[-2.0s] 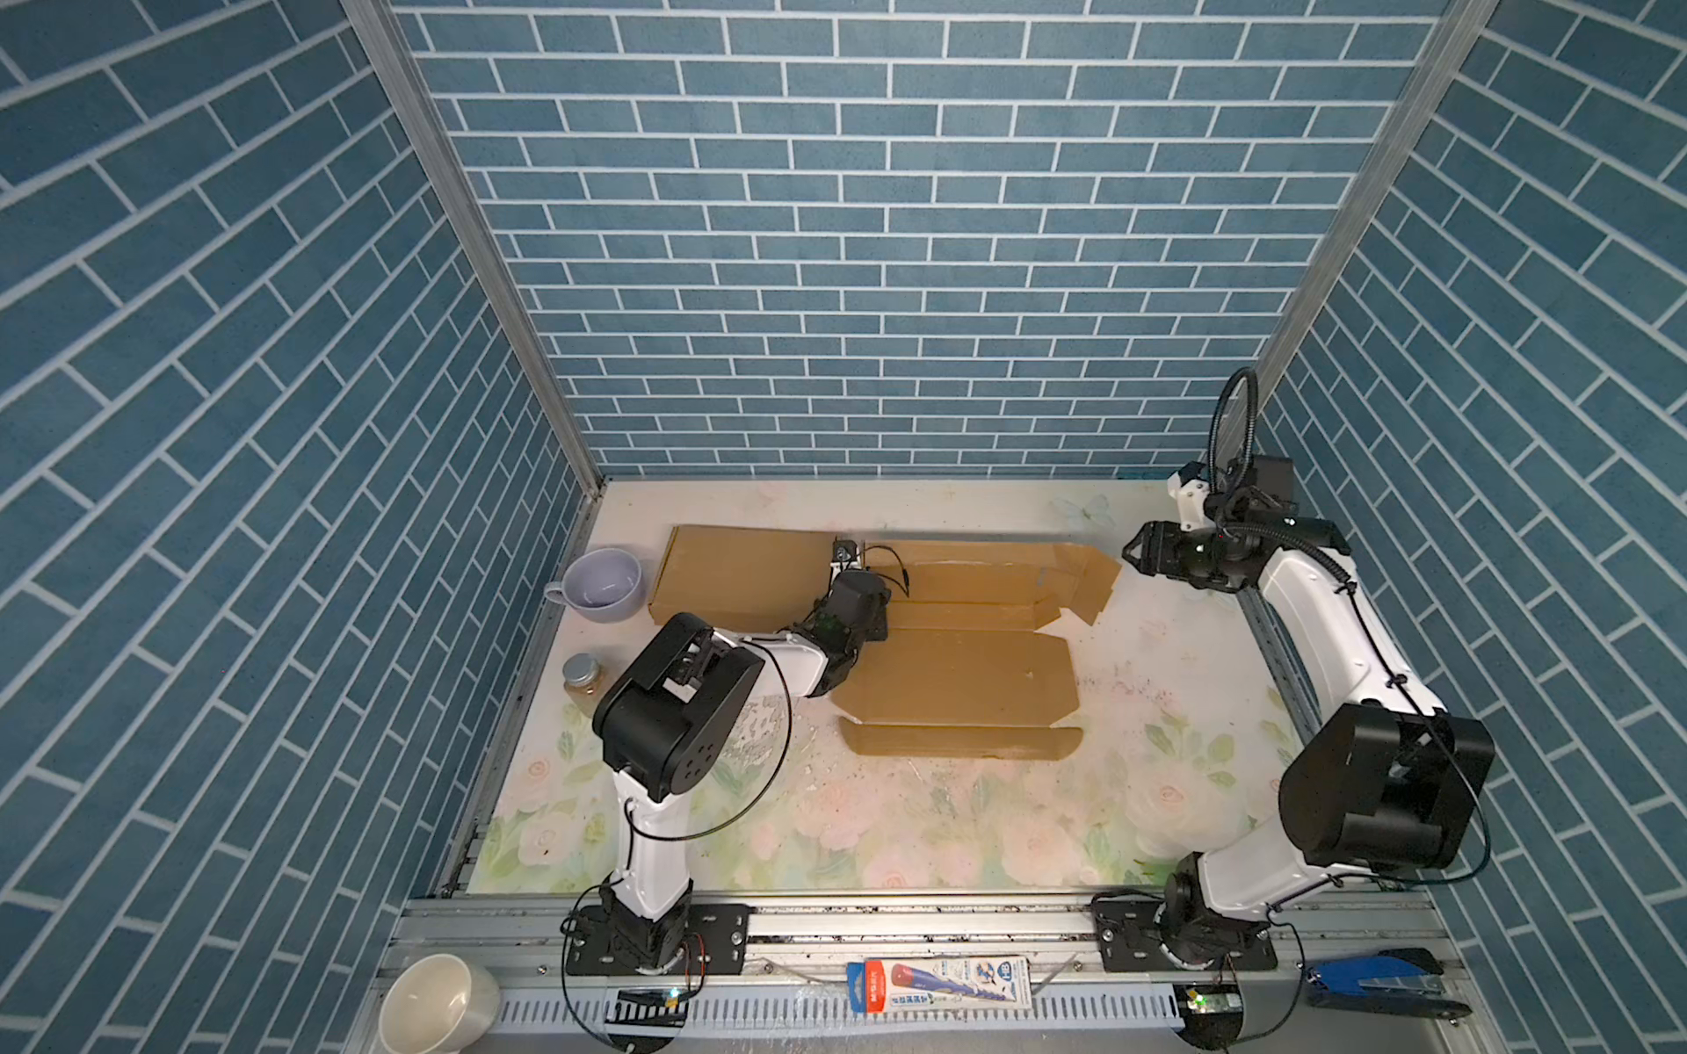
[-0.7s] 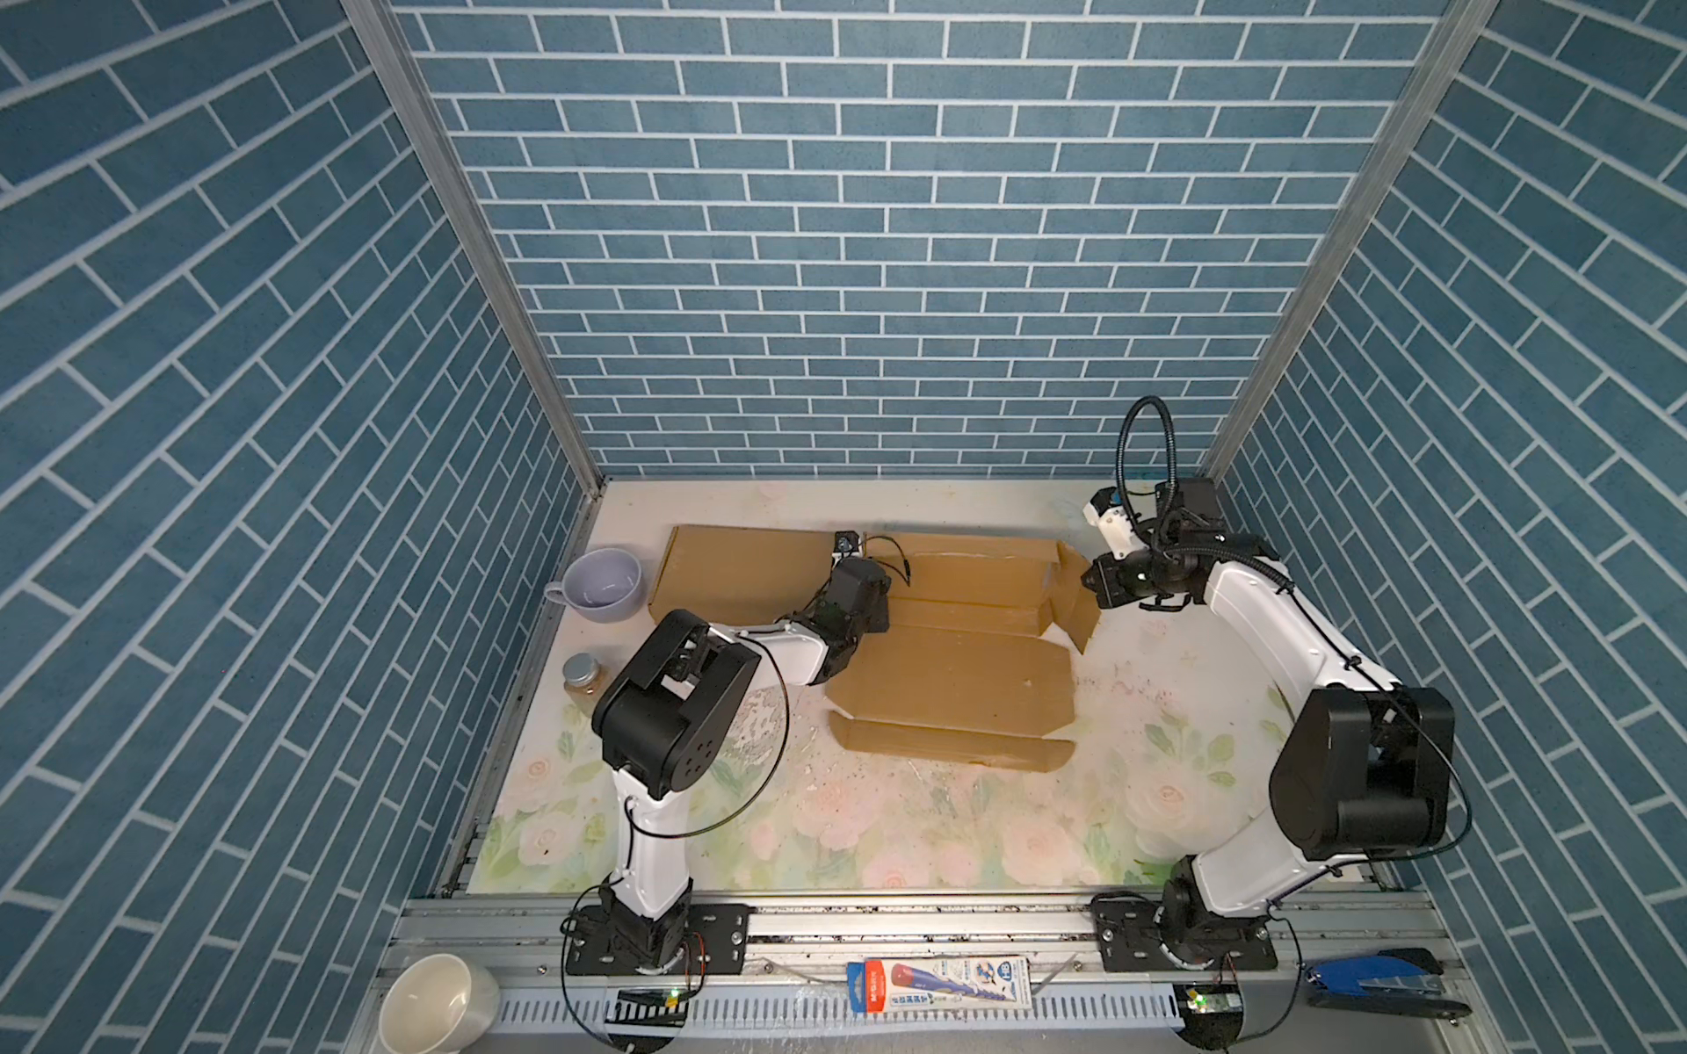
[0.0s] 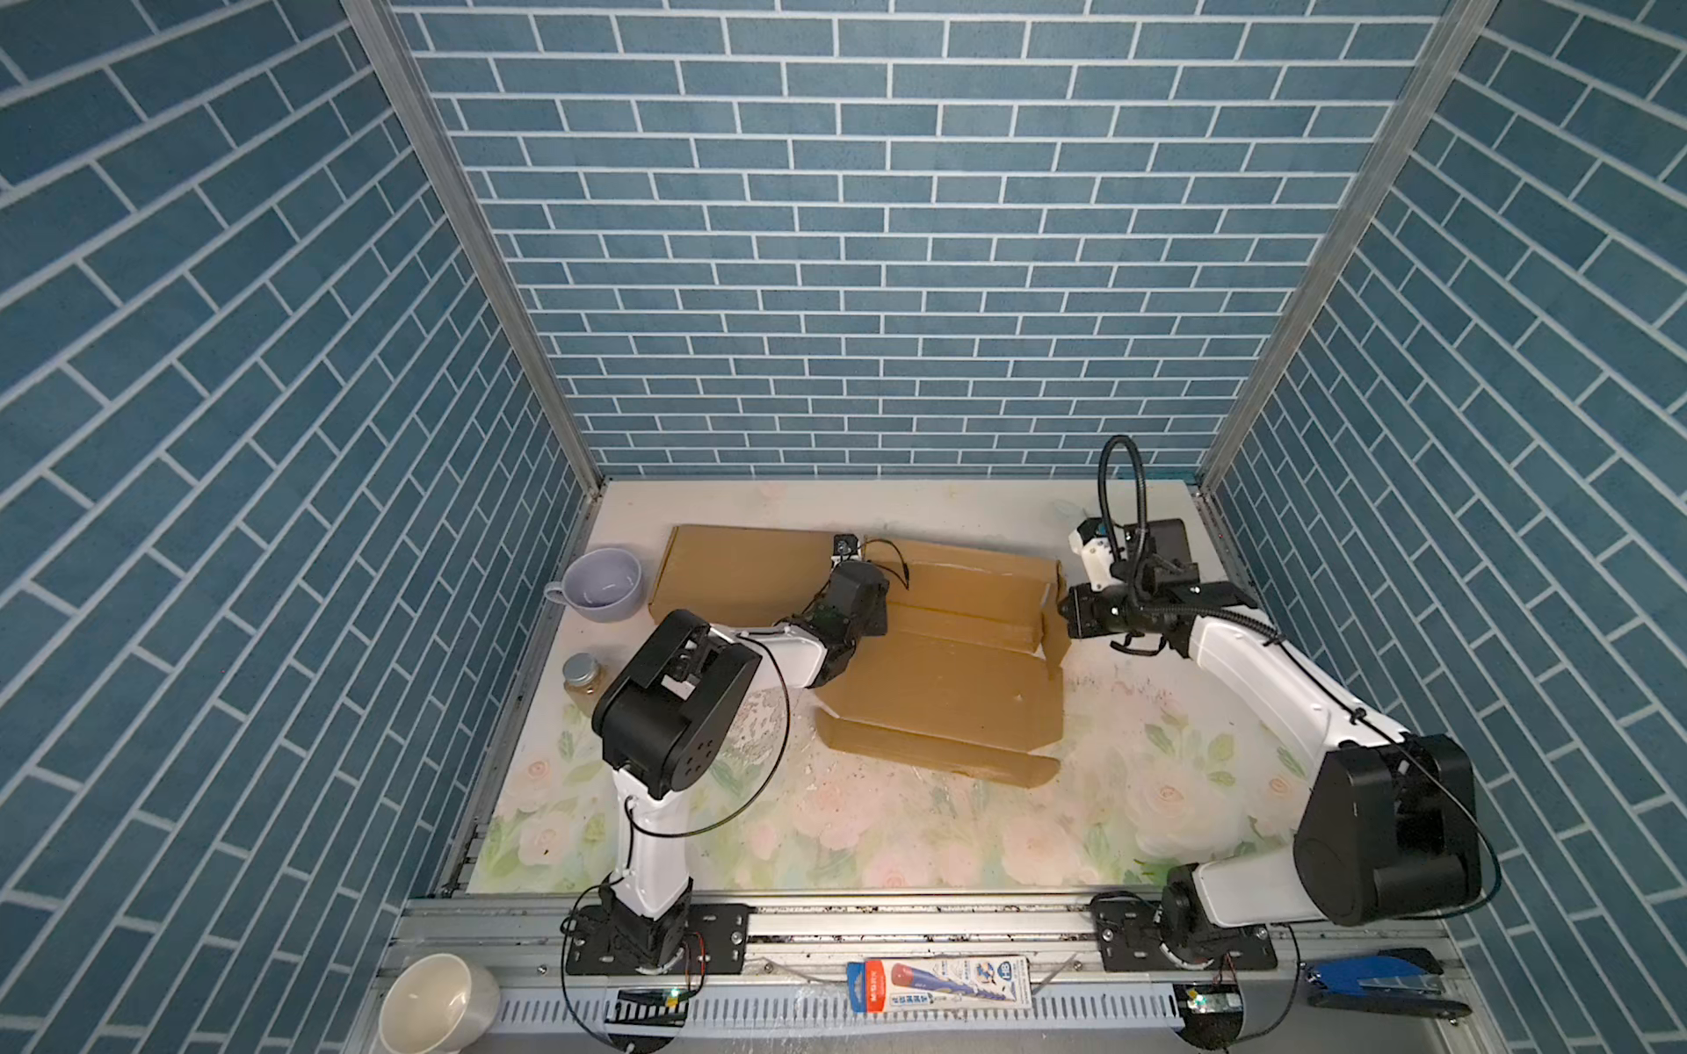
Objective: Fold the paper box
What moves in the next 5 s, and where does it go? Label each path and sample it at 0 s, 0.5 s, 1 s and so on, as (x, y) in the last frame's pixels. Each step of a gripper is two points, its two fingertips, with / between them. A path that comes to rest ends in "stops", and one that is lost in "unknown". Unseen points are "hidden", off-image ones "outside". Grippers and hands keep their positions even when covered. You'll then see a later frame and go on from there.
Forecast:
robot's right gripper: (1059, 609)/(1060, 609) (1057, 584)/(1076, 585) (1113, 562)/(1127, 567) (1045, 601)/(1067, 598) (1036, 610)/(1063, 603) (1023, 609)/(1050, 602) (1037, 608)/(1071, 600) (1096, 598)/(1125, 598) (1041, 610)/(1069, 604) (1034, 576)/(1053, 573) (1042, 569)/(1048, 569)

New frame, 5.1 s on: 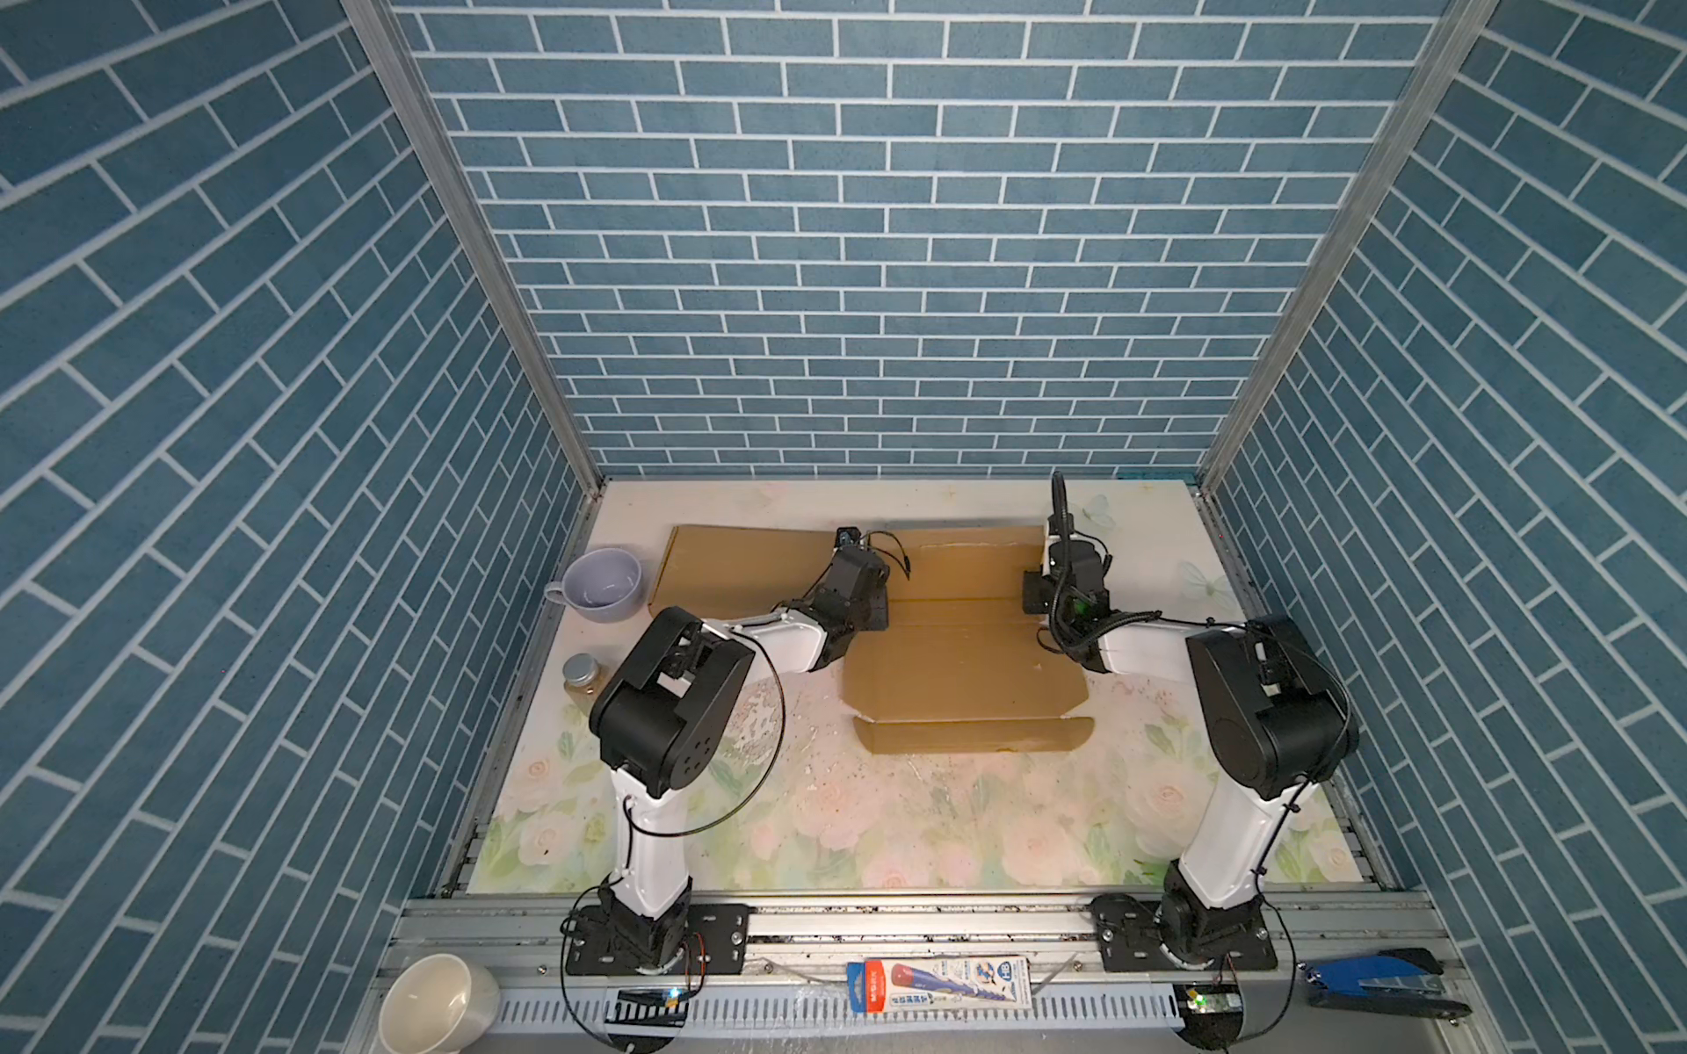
brown cardboard box with flaps: (965, 640) (973, 640) (948, 674) (929, 678) (925, 674) (923, 673) (921, 674) (922, 672) (930, 649) (939, 625) (954, 601)
robot's left gripper: (864, 593)/(867, 593) (871, 585)/(874, 585) (865, 605)/(868, 606) (856, 614)/(859, 615) (858, 612)/(862, 613) (857, 612)/(862, 614) (857, 612)/(862, 613) (852, 614)/(860, 617) (837, 586)/(863, 594) (825, 529)/(854, 536) (744, 456)/(798, 466)
robot's right gripper: (1046, 567)/(1047, 567) (1064, 563)/(1066, 563) (1054, 634)/(1062, 635) (1043, 639)/(1076, 645) (1008, 579)/(1040, 570) (970, 582)/(994, 571) (974, 544)/(1003, 530) (951, 594)/(975, 579) (971, 607)/(993, 595) (990, 603)/(1005, 601) (1029, 613)/(1040, 619)

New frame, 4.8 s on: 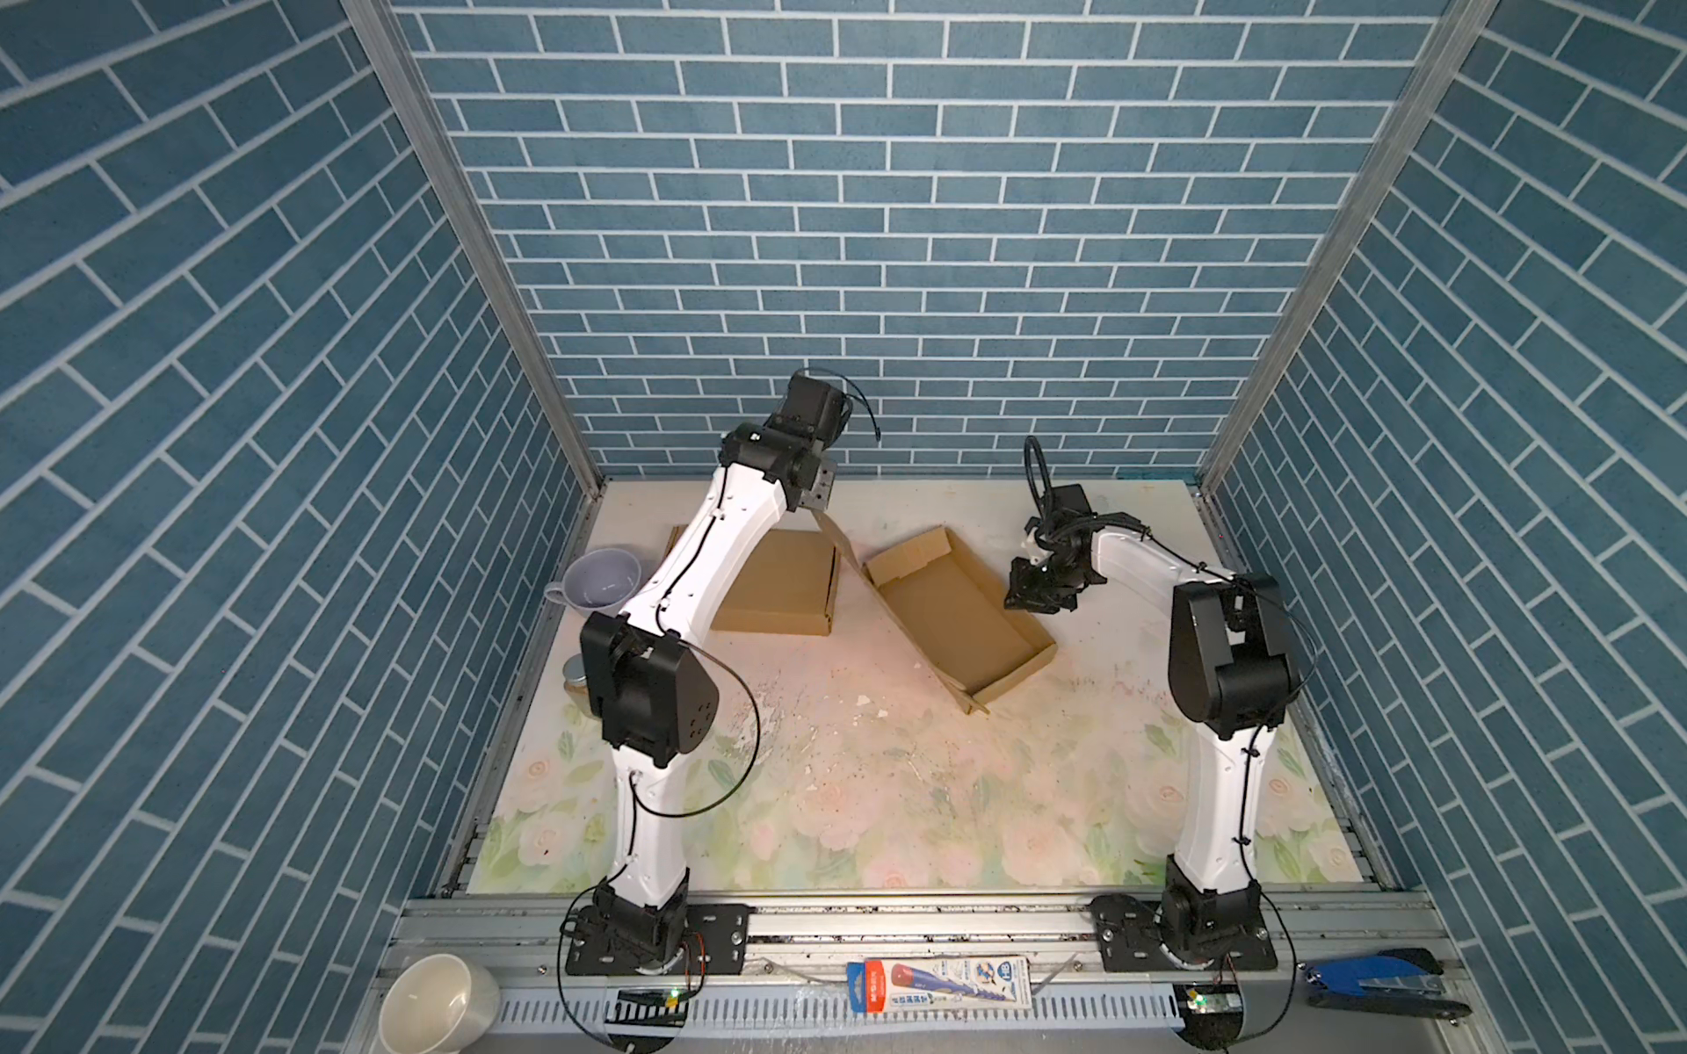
brown cardboard box with flaps: (944, 611) (968, 585) (983, 569) (983, 569) (983, 569) (983, 569) (978, 573) (956, 595) (942, 613) (934, 606) (931, 600)
robot's left gripper: (772, 476)/(805, 485) (725, 453)/(794, 460) (722, 452)/(784, 454) (740, 504)/(792, 500) (720, 572)/(777, 555) (783, 617)/(830, 604) (808, 647)/(854, 636) (813, 653)/(857, 642) (801, 652)/(844, 644) (790, 668)/(831, 657) (803, 692)/(837, 680)
robot's right gripper: (1008, 605)/(1019, 608) (1046, 644)/(1057, 656) (1024, 657)/(1043, 679) (1078, 574)/(1110, 590) (1075, 547)/(1105, 561) (1062, 523)/(1091, 534) (1040, 534)/(1060, 545) (1027, 601)/(1046, 612) (1026, 618)/(1047, 626) (1018, 620)/(1039, 626) (1014, 626)/(1028, 628)

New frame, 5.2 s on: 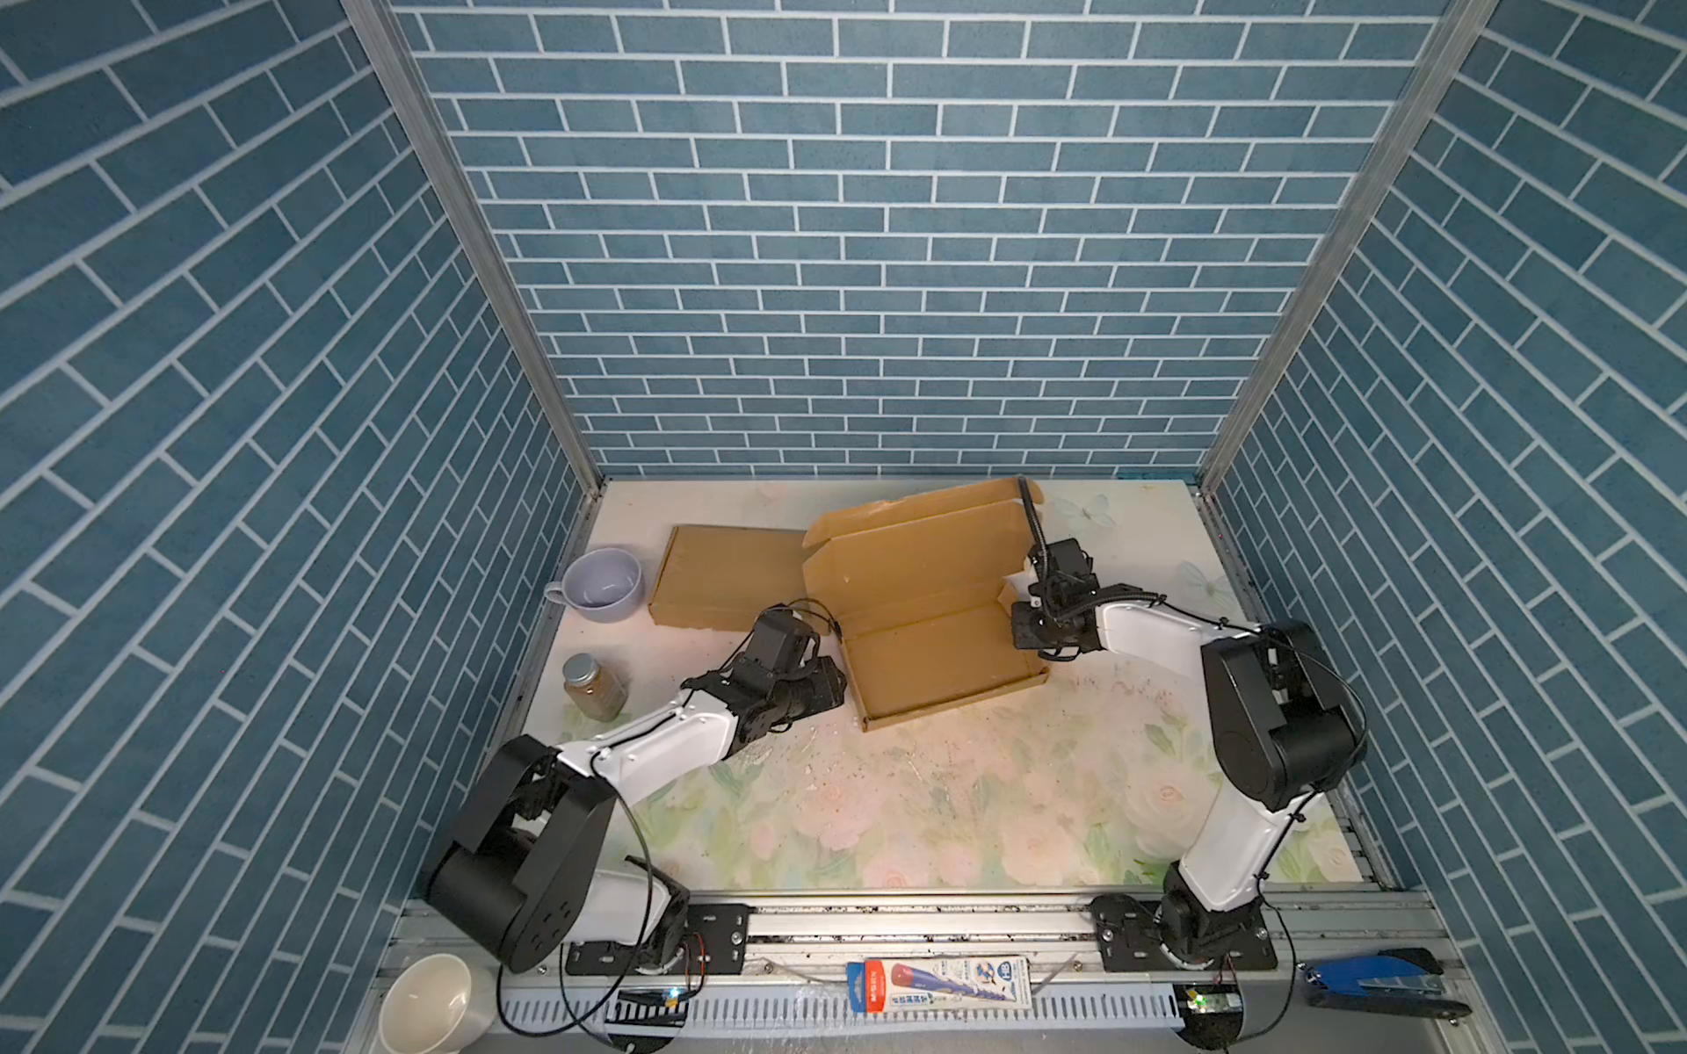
brown cardboard box with flaps: (931, 598) (946, 577) (949, 576) stops
robot's left gripper: (814, 691)/(844, 680) (829, 656)/(853, 650) (843, 635)/(864, 631) (858, 634)/(861, 634) (857, 634)/(860, 634) (850, 642)/(865, 641) (855, 646)/(862, 646) (862, 647)/(864, 647) (861, 646)/(865, 646) (857, 638)/(873, 640) (847, 622)/(878, 625)

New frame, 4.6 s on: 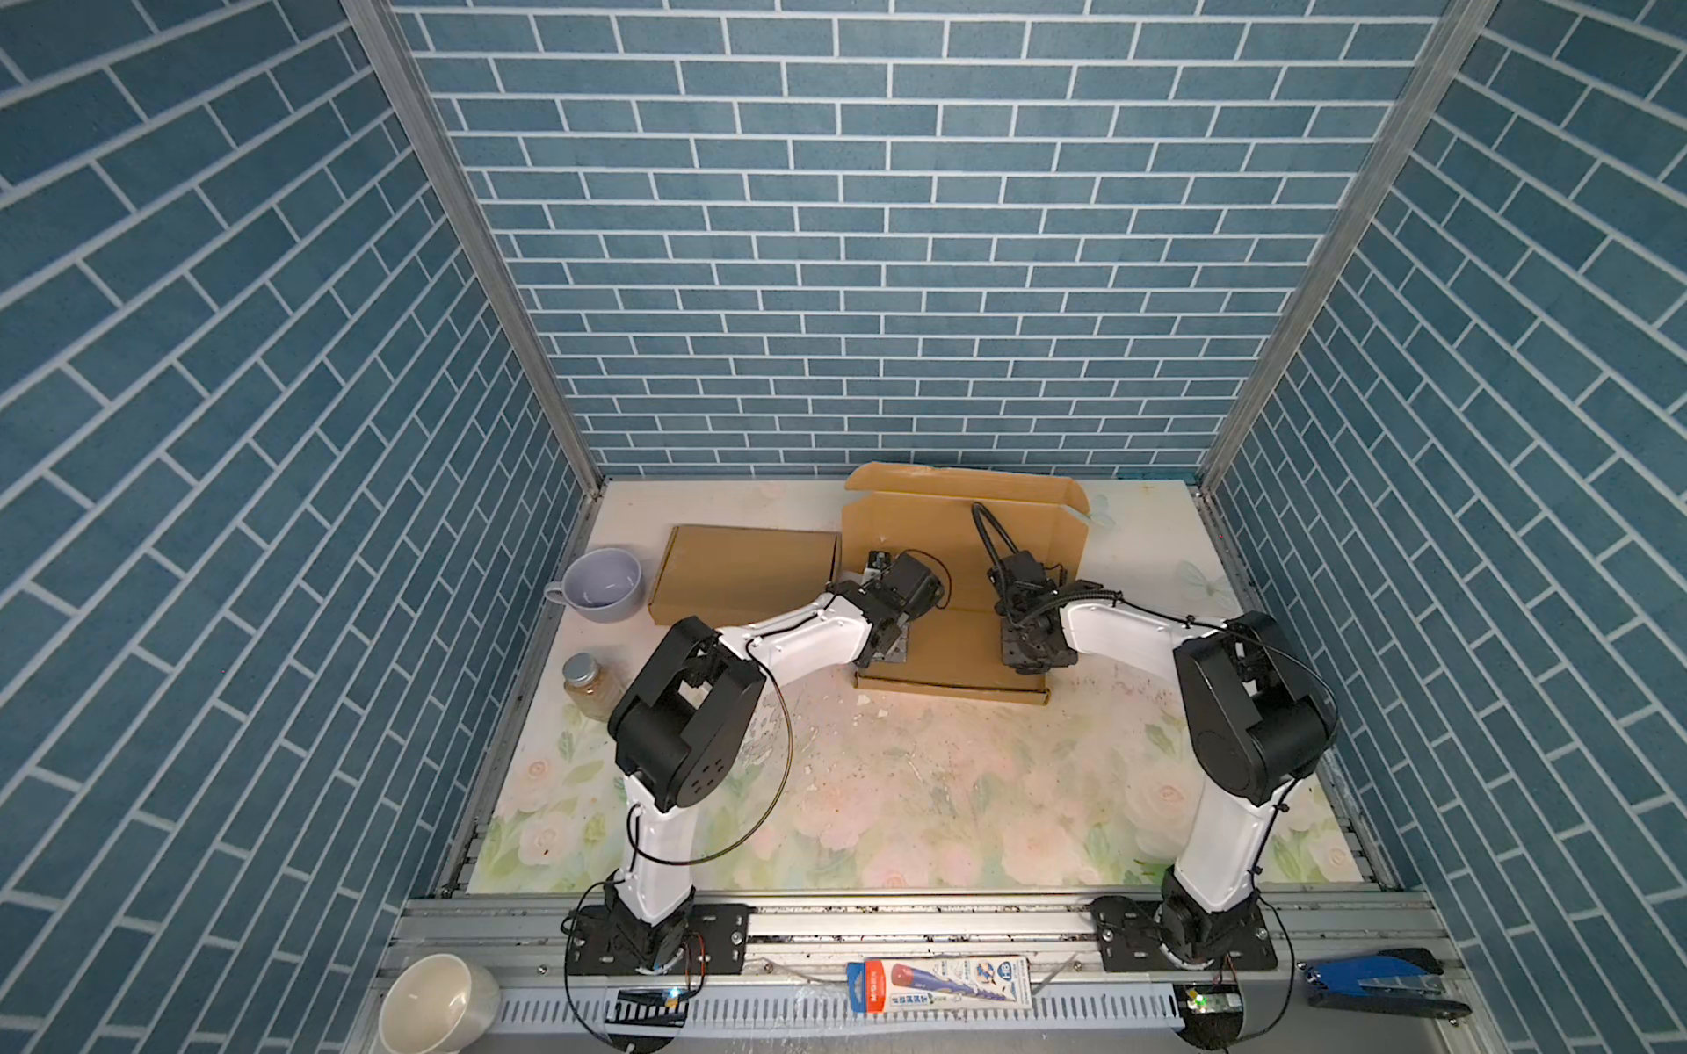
robot's left gripper: (856, 634)/(876, 637) (845, 617)/(878, 620) (804, 583)/(850, 588) (787, 525)/(820, 529) (819, 498)/(843, 510) (841, 518)/(861, 530) (857, 525)/(864, 530) (865, 526)/(865, 527) (874, 506)/(875, 506) (881, 526)/(882, 526) (893, 539)/(894, 539)
robot's right gripper: (1021, 651)/(1046, 651) (1017, 640)/(1053, 642) (1042, 594)/(1075, 596) (1089, 532)/(1124, 531) (1070, 523)/(1098, 510) (1062, 543)/(1081, 533) (1062, 544)/(1072, 538) (1060, 541)/(1060, 540) (1061, 510)/(1062, 510) (1056, 533)/(1056, 533) (1066, 548)/(1067, 548)

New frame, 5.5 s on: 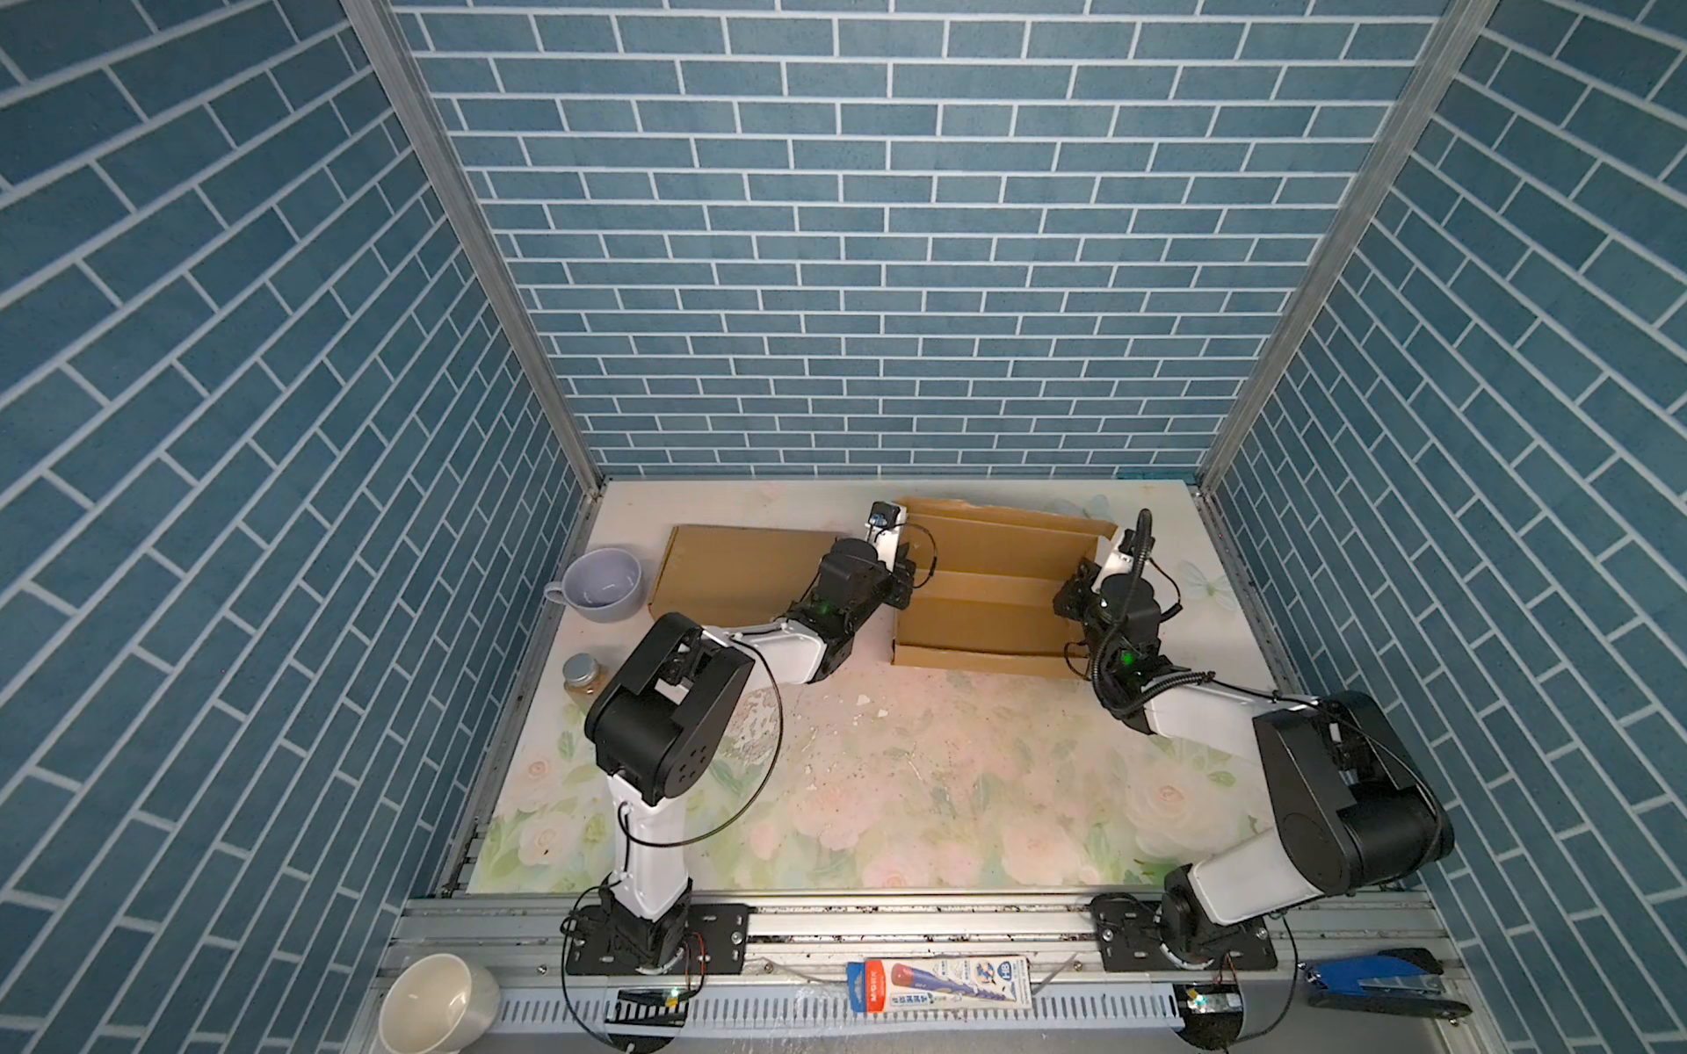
brown cardboard box with flaps: (999, 585) (1006, 588) (1015, 588) (1014, 590) (1009, 600) (1003, 611) (999, 620) stops
robot's left gripper: (908, 548)/(909, 549) (919, 549)/(920, 550) (927, 546)/(928, 546) (932, 546)/(932, 546) (927, 565)/(927, 565) (910, 577)/(911, 577) (912, 584)/(913, 585) stops
robot's right gripper: (1081, 562)/(1081, 563) (1090, 570)/(1091, 570) (1097, 574)/(1097, 574) (1099, 578)/(1100, 579) (1097, 582)/(1097, 583) (1070, 593)/(1083, 595) (1056, 634)/(1083, 633) (1064, 647)/(1089, 639) (1046, 584)/(1076, 557) (1000, 576)/(1016, 551) (995, 583)/(996, 581)

